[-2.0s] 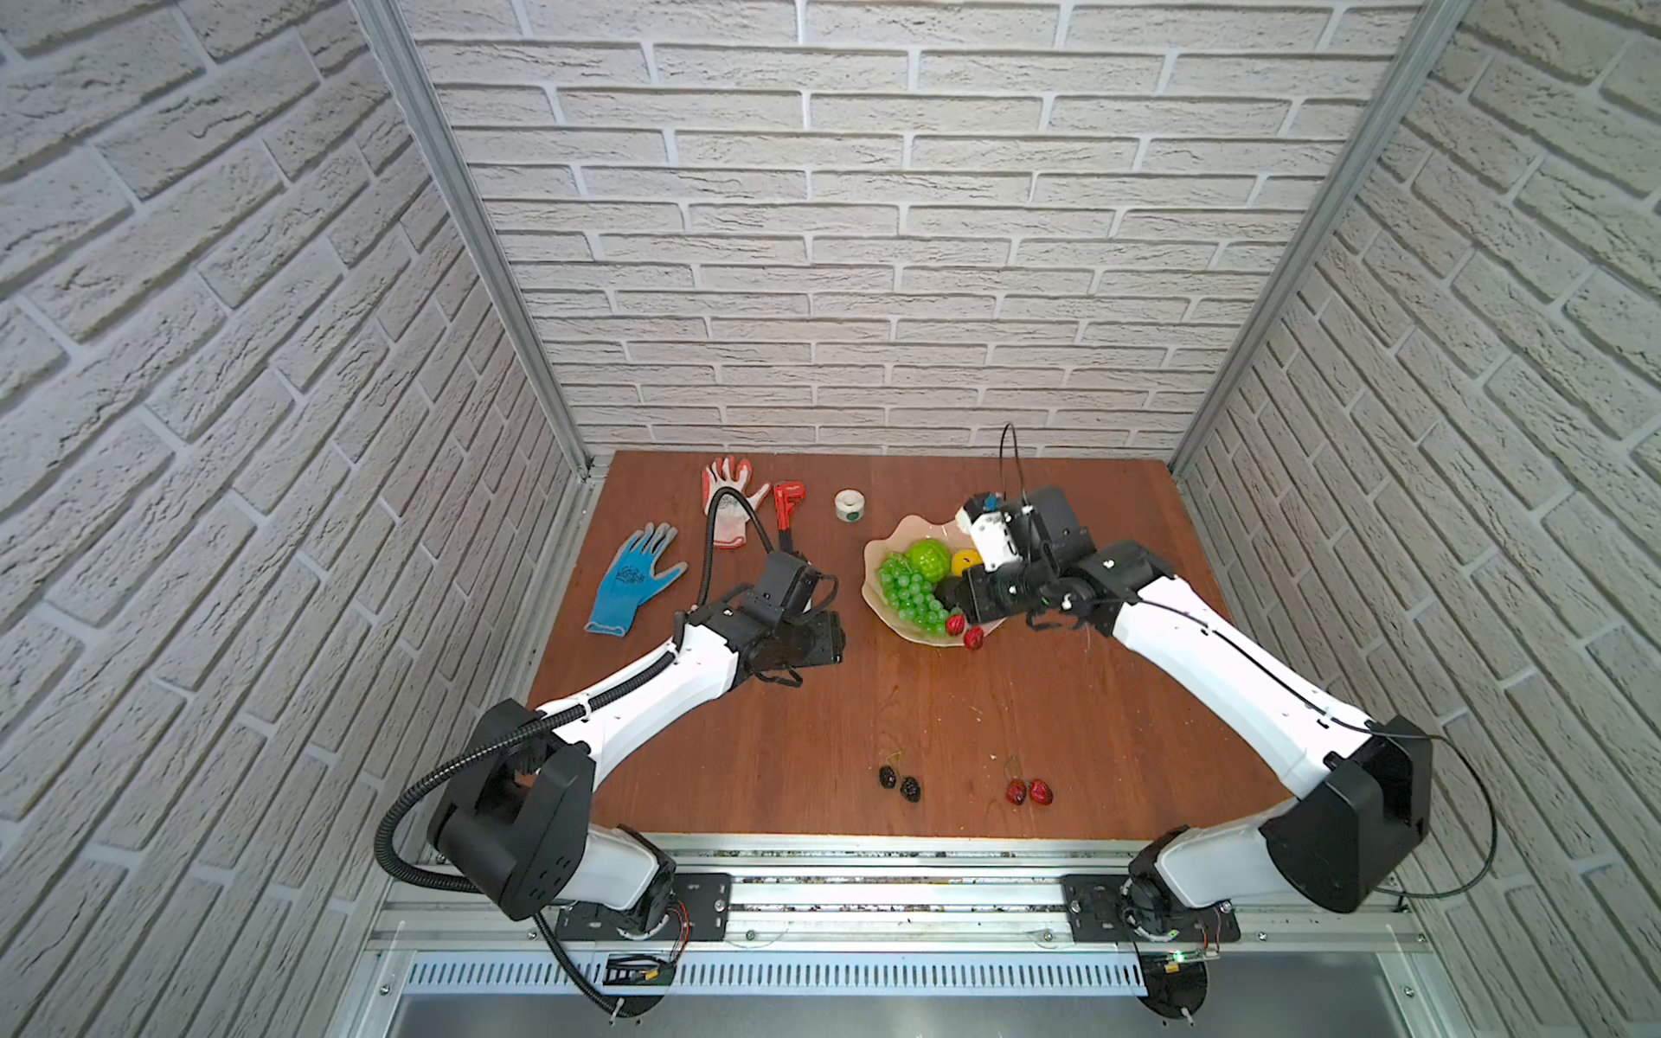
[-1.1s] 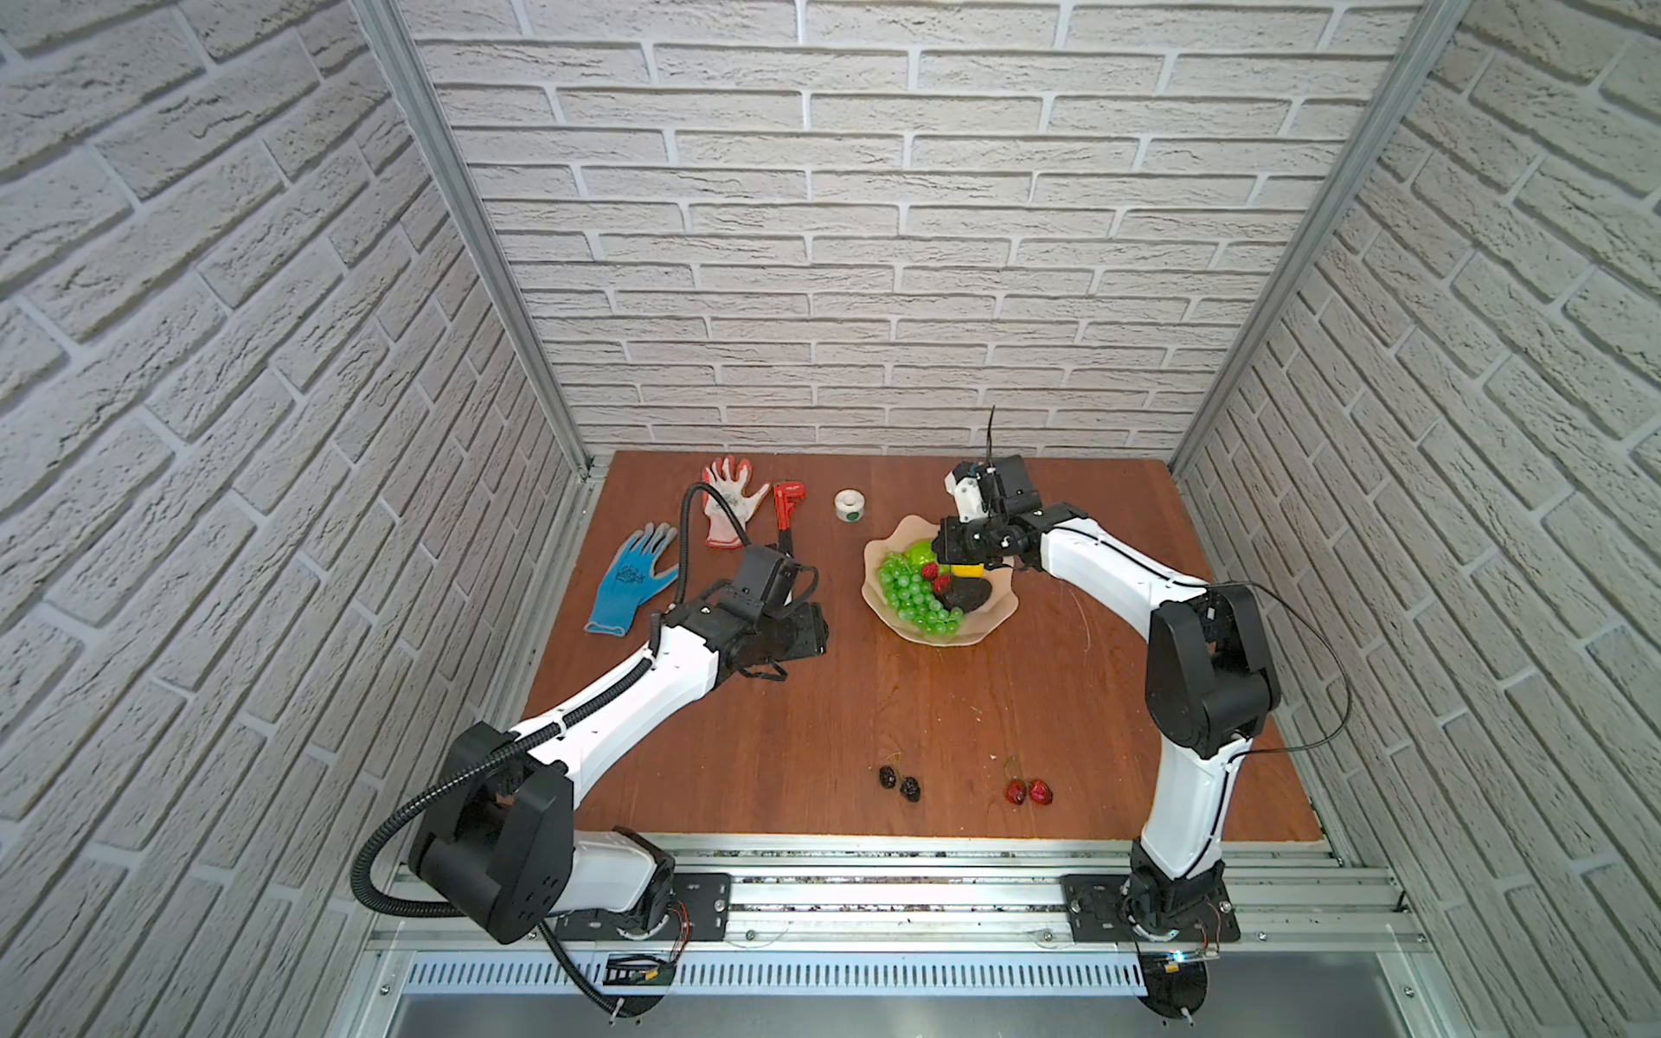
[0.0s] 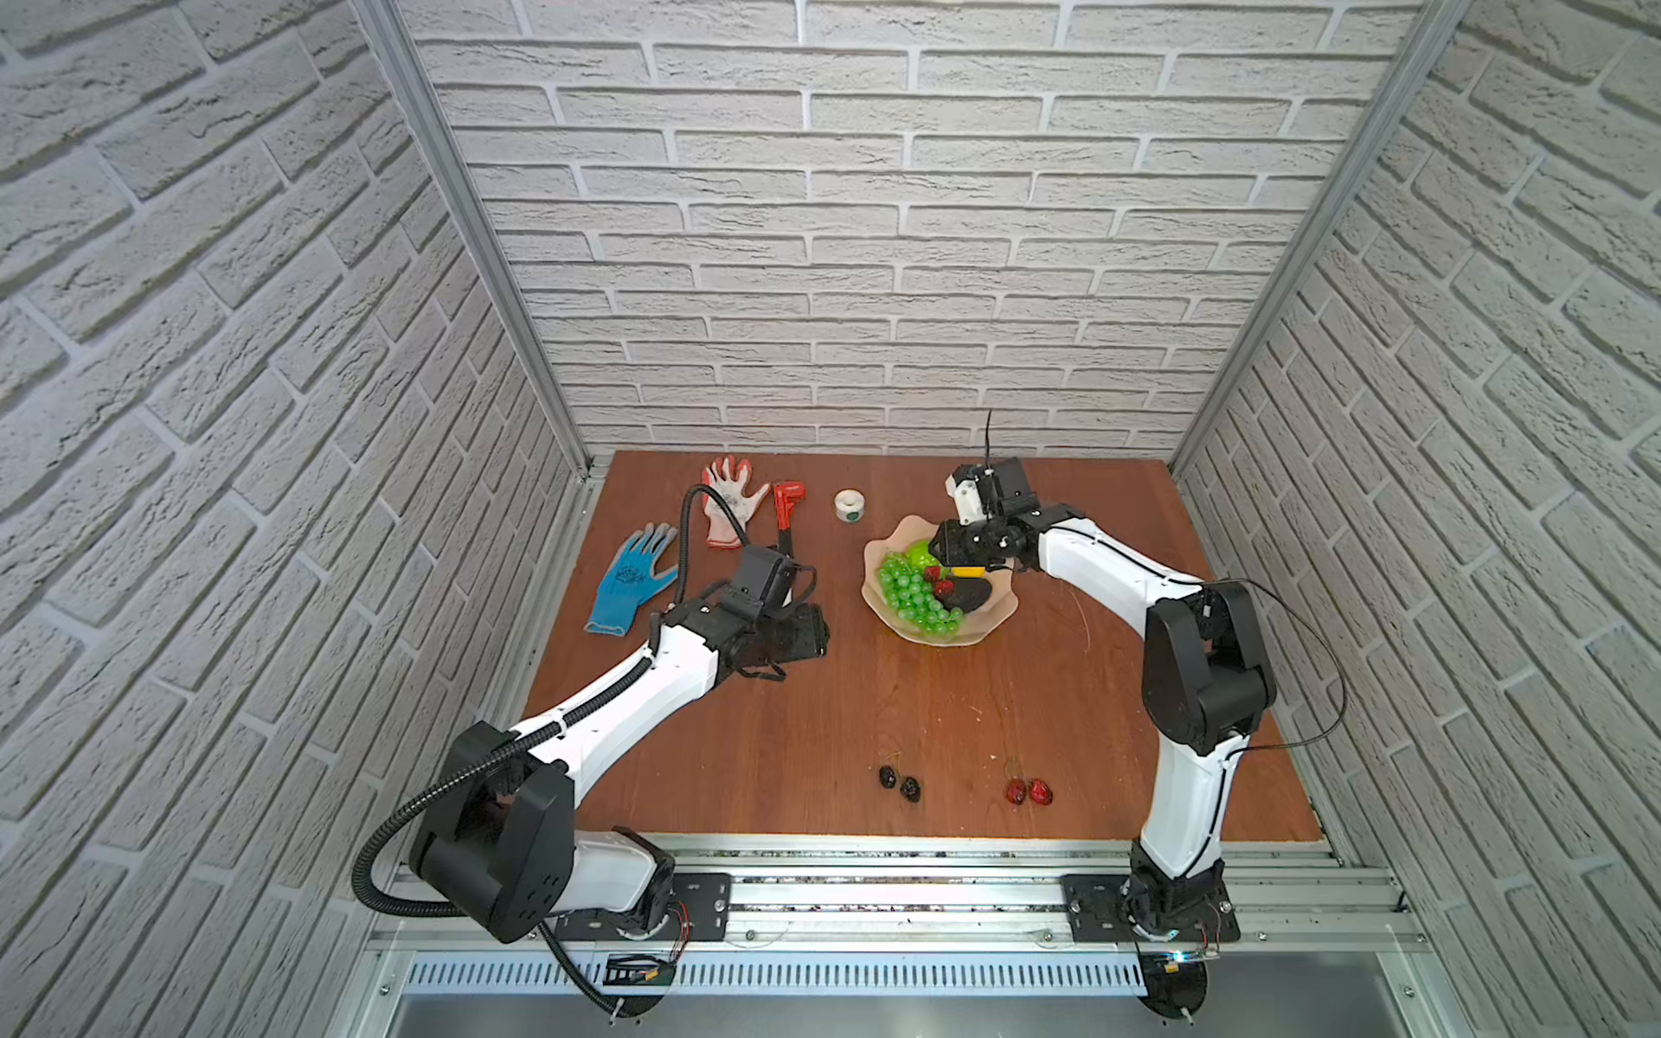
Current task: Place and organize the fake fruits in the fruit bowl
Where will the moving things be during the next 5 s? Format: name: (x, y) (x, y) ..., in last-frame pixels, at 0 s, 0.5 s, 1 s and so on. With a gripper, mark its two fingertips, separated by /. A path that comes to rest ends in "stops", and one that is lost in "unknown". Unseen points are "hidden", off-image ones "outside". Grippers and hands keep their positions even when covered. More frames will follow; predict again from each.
left gripper: (823, 649)/(825, 625) (828, 664)/(830, 641) (865, 705)/(876, 690) (897, 741)/(917, 735) (887, 753)/(918, 756) stops
right gripper: (932, 545)/(939, 563) (966, 522)/(976, 545) (975, 559)/(983, 584) (984, 592)/(989, 618) (987, 598)/(992, 624) stops

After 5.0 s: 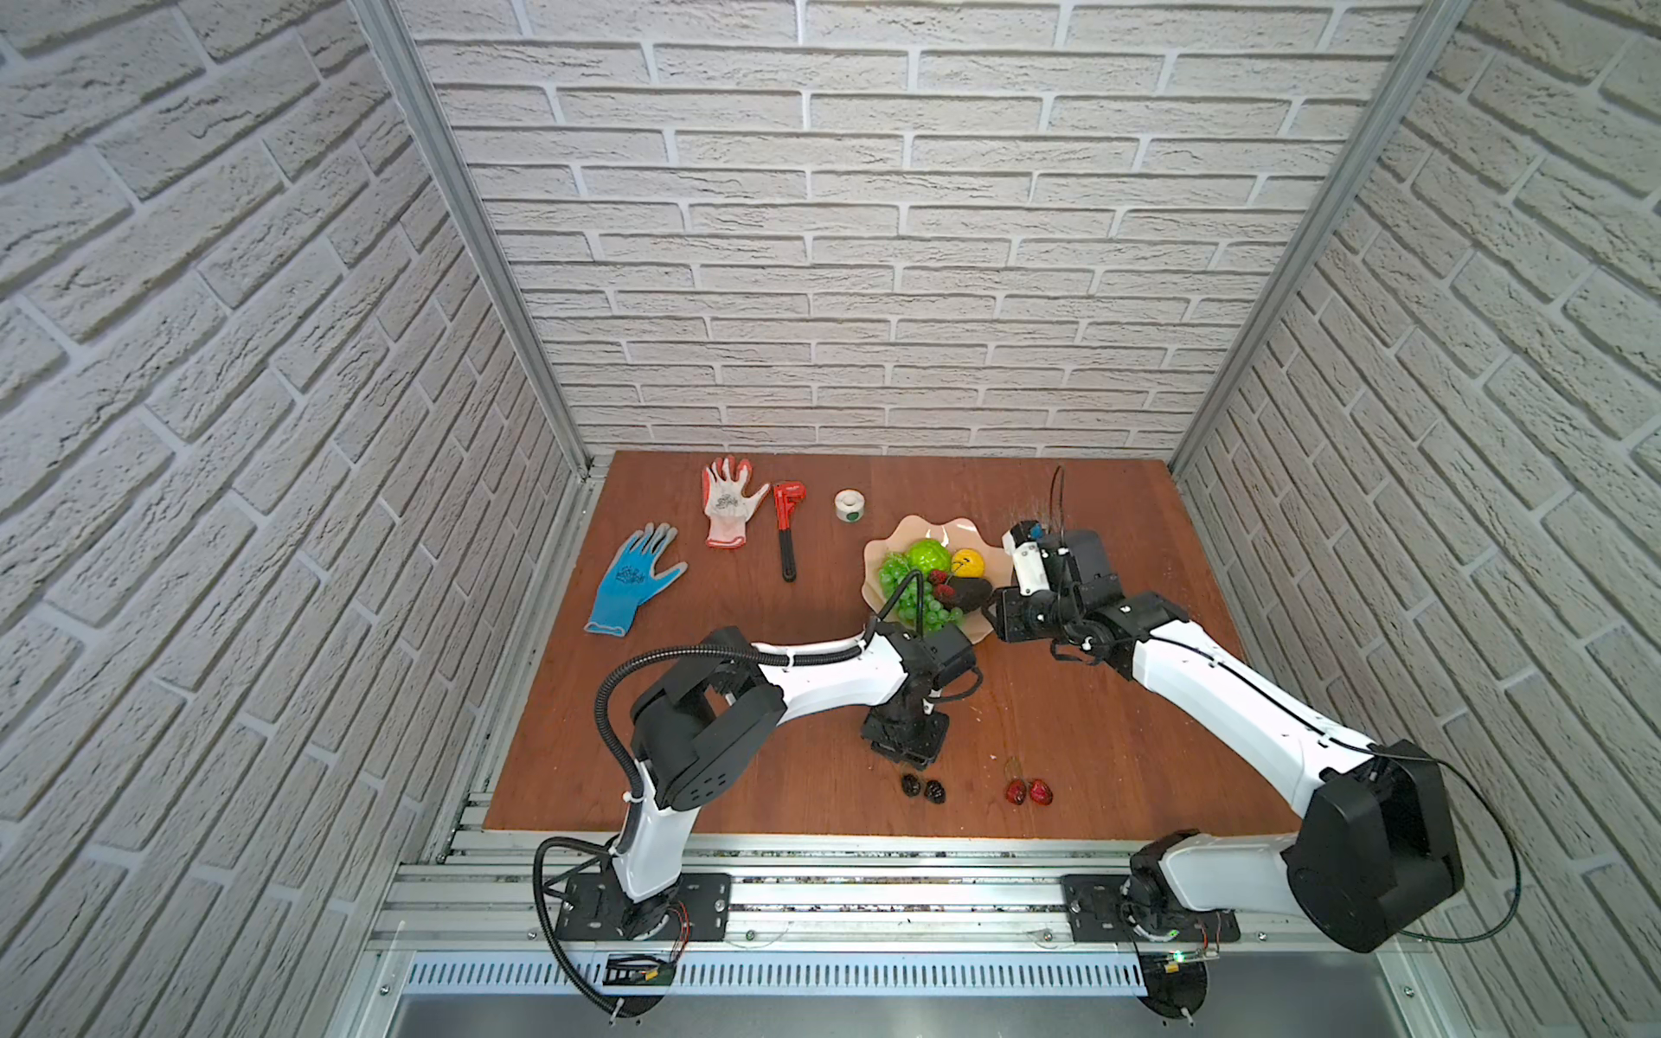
pair of black cherries: (924, 786) (928, 790) (933, 783) (923, 760) (897, 718) (888, 706) (888, 706) (888, 706) (888, 706) (891, 708) (904, 670)
left gripper: (895, 760)/(924, 766) (902, 771)/(930, 775) (907, 770)/(922, 770) (902, 750)/(915, 752) (897, 707)/(911, 707) (889, 649)/(910, 650) (875, 696)/(905, 699) (872, 715)/(903, 718) (873, 715)/(903, 716) (879, 717)/(901, 717) (895, 678)/(906, 674)

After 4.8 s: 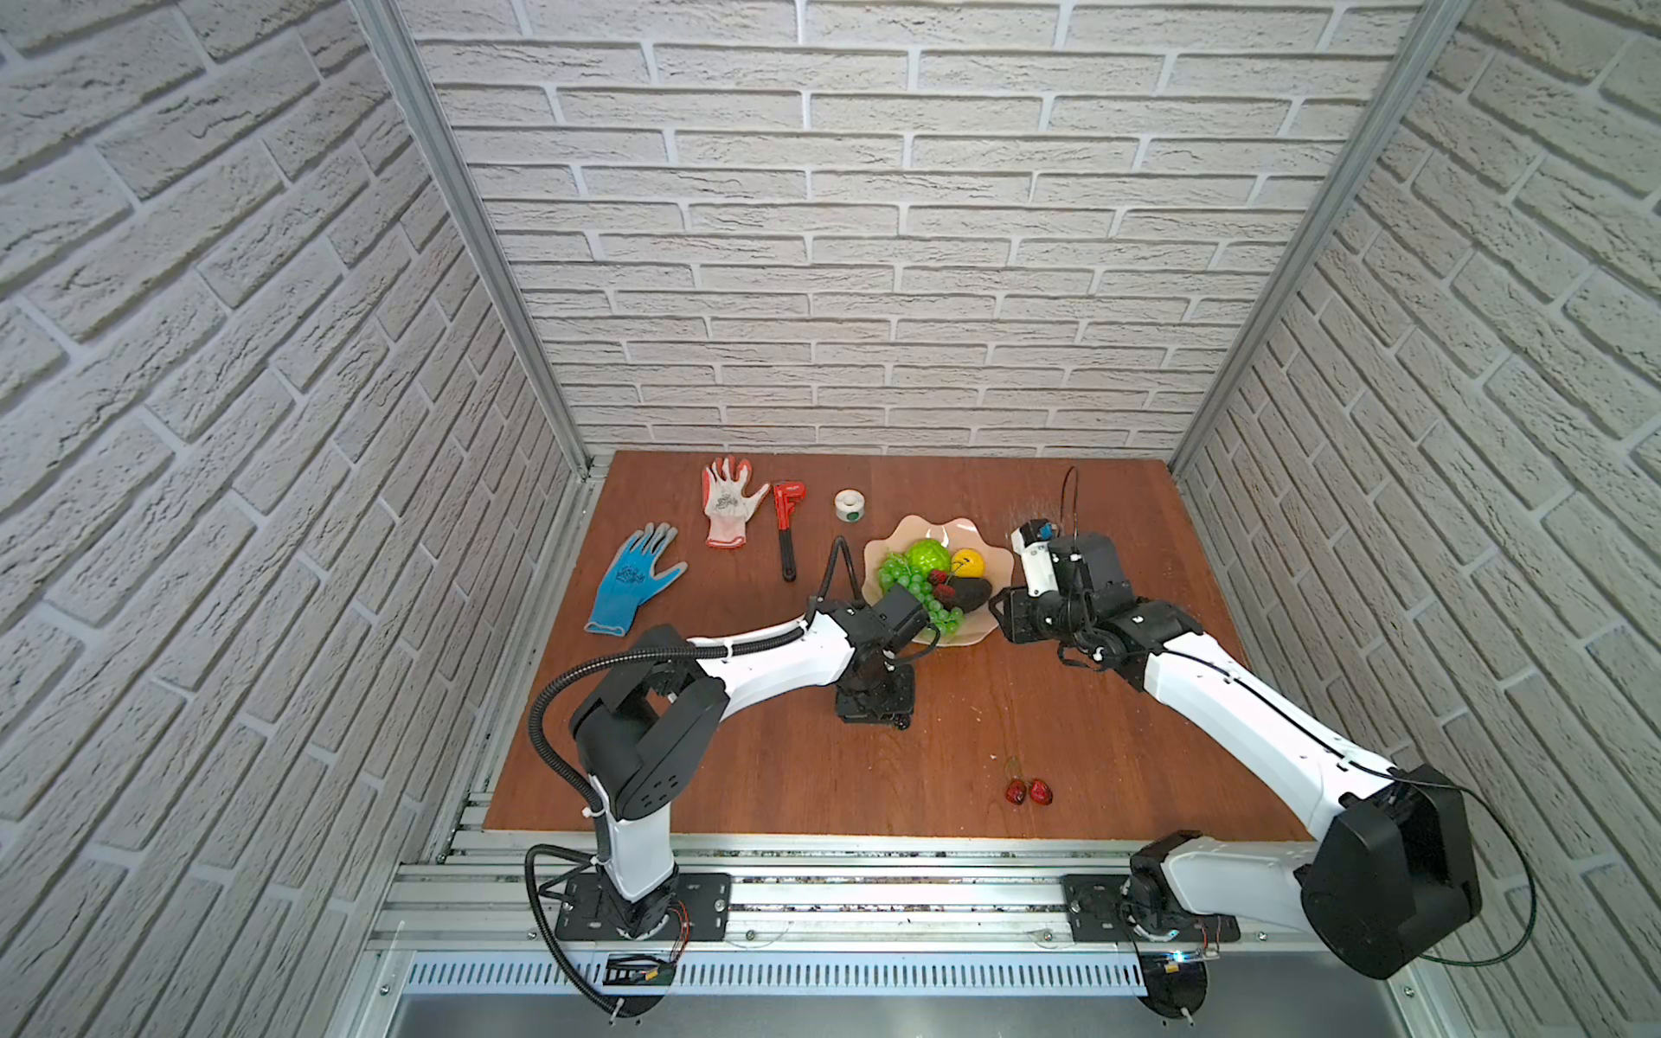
pair of black cherries: (895, 711) (913, 623) (937, 573) (950, 563) stops
pair of red cherries: (1028, 789) (1028, 789) (1028, 789) (1028, 789) (1028, 789) (1028, 789) (1028, 789) (1028, 789) (1028, 789) (1019, 793) (1005, 751)
left gripper: (885, 719)/(898, 719) (906, 630)/(916, 623) (933, 580)/(941, 572) (947, 573)/(955, 563) (941, 573)/(955, 557) (932, 566)/(946, 546) (893, 609)/(899, 584) (873, 608)/(876, 582) (864, 610)/(867, 584) (858, 614)/(860, 588) (842, 617)/(845, 591)
right gripper: (997, 607)/(1004, 633) (995, 607)/(1004, 635) (997, 609)/(1008, 638) (999, 610)/(1010, 639) (1001, 614)/(1012, 642) (1018, 632)/(1031, 662) (996, 723)/(1011, 747) (996, 773)/(1024, 779) (999, 784)/(1025, 786) (999, 786)/(1014, 786) (990, 743)/(1000, 746)

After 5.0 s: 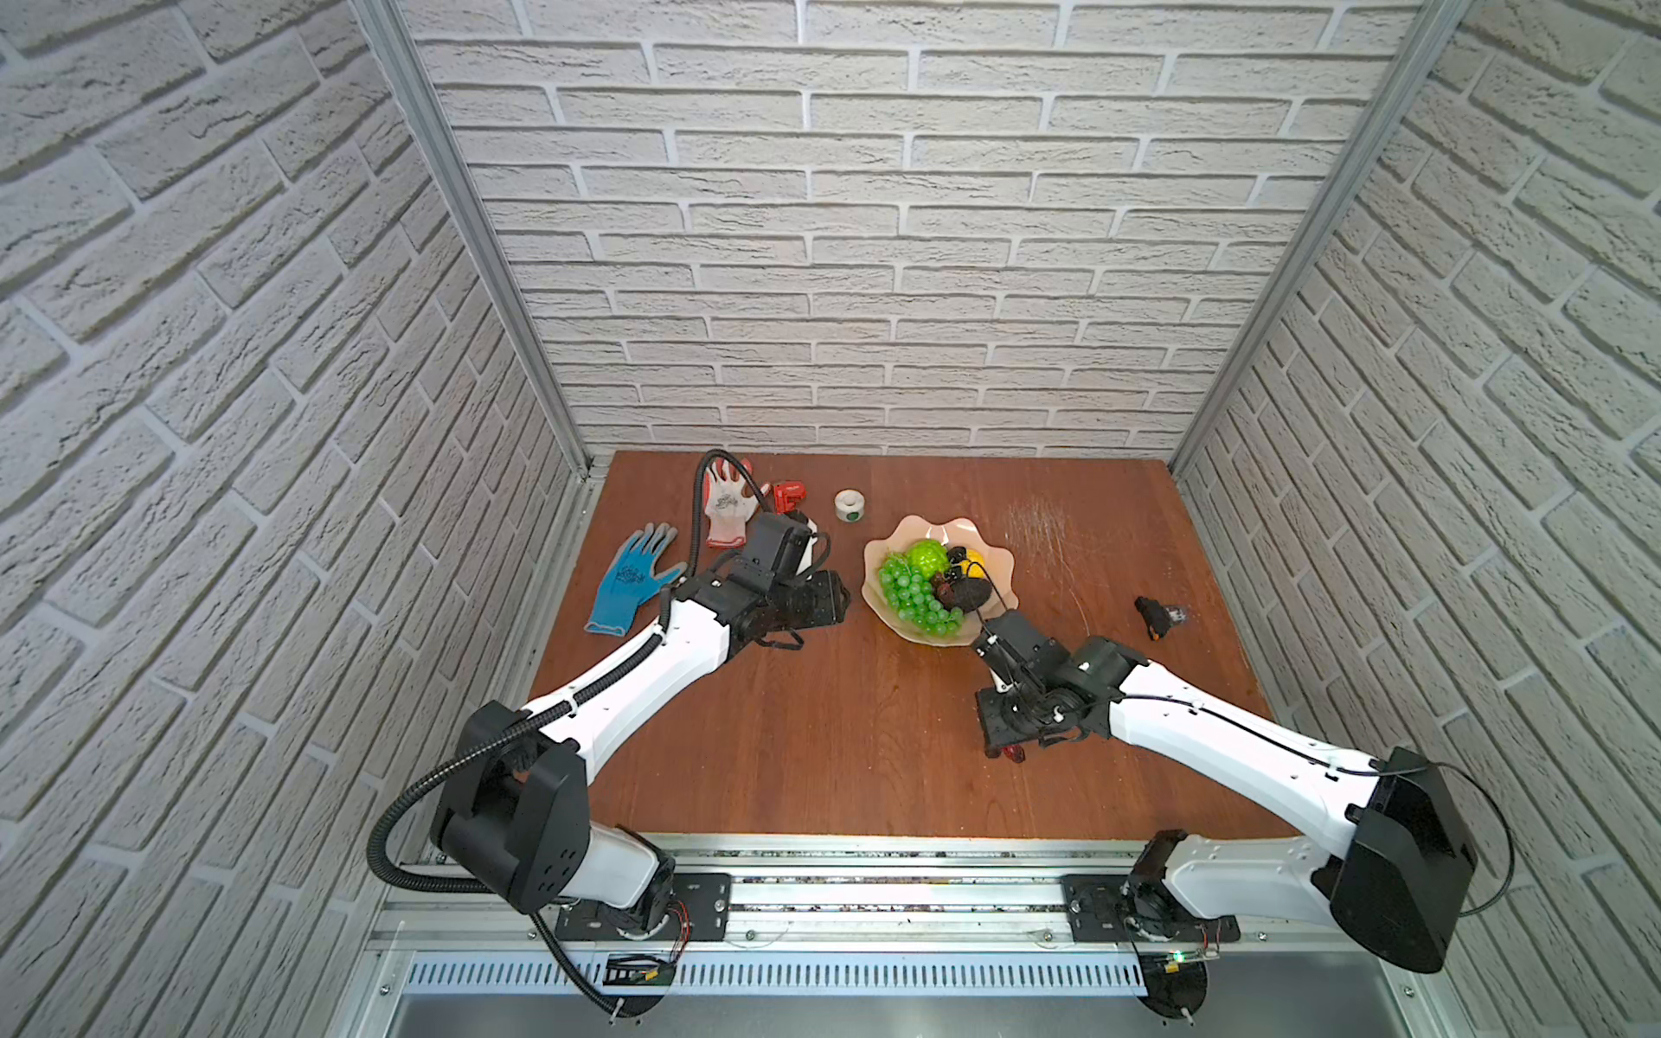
pair of red cherries: (1004, 747) (971, 610) (968, 594) (971, 602) stops
left gripper: (841, 618)/(843, 592) (830, 625)/(833, 599) (823, 625)/(825, 599) (823, 628)/(826, 602) (825, 628)/(828, 602) (824, 626)/(827, 600) (772, 632)/(774, 602) (719, 638)/(722, 605) (700, 642)/(701, 608) stops
right gripper: (989, 740)/(999, 742) (963, 602)/(968, 610) (960, 576)/(966, 584) (957, 587)/(963, 595) (952, 589)/(960, 605) (953, 576)/(963, 597) (991, 576)/(999, 601) (1030, 576)/(1035, 605) (1040, 608)/(1041, 638) (1040, 622)/(1040, 653) (1038, 623)/(1038, 654)

